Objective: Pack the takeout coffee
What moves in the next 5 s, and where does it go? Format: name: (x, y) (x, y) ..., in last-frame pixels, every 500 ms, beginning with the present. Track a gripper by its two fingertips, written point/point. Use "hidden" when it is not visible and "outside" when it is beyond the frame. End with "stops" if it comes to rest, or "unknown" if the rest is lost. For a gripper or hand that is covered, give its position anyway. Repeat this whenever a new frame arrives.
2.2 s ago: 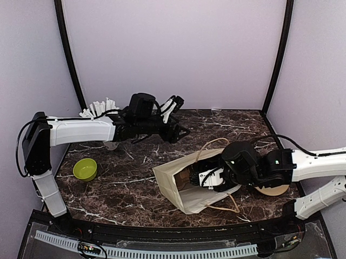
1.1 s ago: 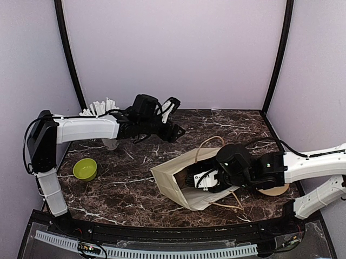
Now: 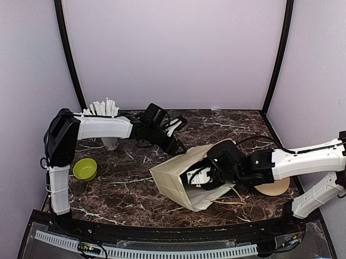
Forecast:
paper bag with handles: (192, 177) (192, 178) (196, 180) (194, 178) (186, 169) (180, 163) (182, 163) (187, 163) (190, 164) (190, 165) (189, 159)
robot's left gripper: (177, 145)/(186, 152) (184, 147)/(189, 152) (194, 158)/(195, 160) (192, 156)/(195, 160) (166, 129)/(172, 133) (157, 119)/(164, 123) (155, 113)/(162, 117) (148, 107)/(156, 112) (154, 111)/(160, 121) (155, 105)/(162, 115) (180, 101)/(183, 106)
robot's right gripper: (199, 177)/(197, 158) (200, 176)/(197, 157) (201, 180)/(197, 161) (199, 184)/(194, 165) (193, 175)/(188, 158) (190, 175)/(185, 159) (189, 175)/(186, 159) (186, 169)/(183, 145) (186, 155)/(183, 130) (193, 137)/(192, 110) (217, 116)/(220, 89)

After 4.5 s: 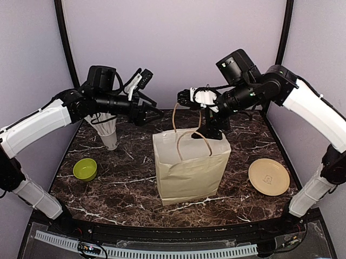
paper bag with handles: (190, 165) (189, 158) (188, 151) (192, 158) (199, 182) (196, 180) (188, 145) stops
coffee cup with black lid: hidden hidden (195, 153) (199, 159) (204, 176) (204, 179) hidden hidden hidden hidden hidden
brown cardboard cup carrier: hidden hidden hidden (185, 164) (186, 176) (185, 178) hidden hidden hidden hidden hidden
robot's left gripper: (156, 105)/(163, 115) (181, 101)/(185, 105) (191, 92)/(191, 93) (189, 122)/(189, 122) (204, 153)/(204, 154) (205, 132)/(205, 133) (194, 103)/(195, 103) (184, 90)/(194, 99) (139, 77)/(154, 85) (90, 108)/(105, 107) (91, 117)/(101, 117)
robot's right gripper: (193, 137)/(192, 109) (221, 115)/(224, 88) (242, 115)/(251, 98) (237, 116)/(247, 101) (236, 123)/(245, 108) (237, 125)/(245, 110) (237, 130)/(246, 114) (235, 132)/(245, 117) (247, 124)/(260, 114) (245, 130)/(257, 120) (244, 130)/(256, 121)

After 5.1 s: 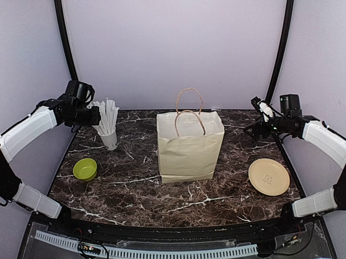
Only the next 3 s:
white wrapped straw: (102, 125) (96, 108) (117, 84) (153, 97) hidden hidden hidden
robot's left gripper: (93, 119)/(100, 118) (90, 102)/(90, 102) (85, 66)/(86, 65) (140, 73)/(140, 73) (164, 102)/(164, 102) (178, 107)/(189, 120) (137, 72)/(157, 85)
robot's right gripper: (244, 130)/(256, 121) (244, 130)/(256, 121) (244, 131)/(256, 121) (245, 133)/(257, 123) (245, 133)/(256, 123) (244, 134)/(255, 124) (251, 97)/(266, 89)

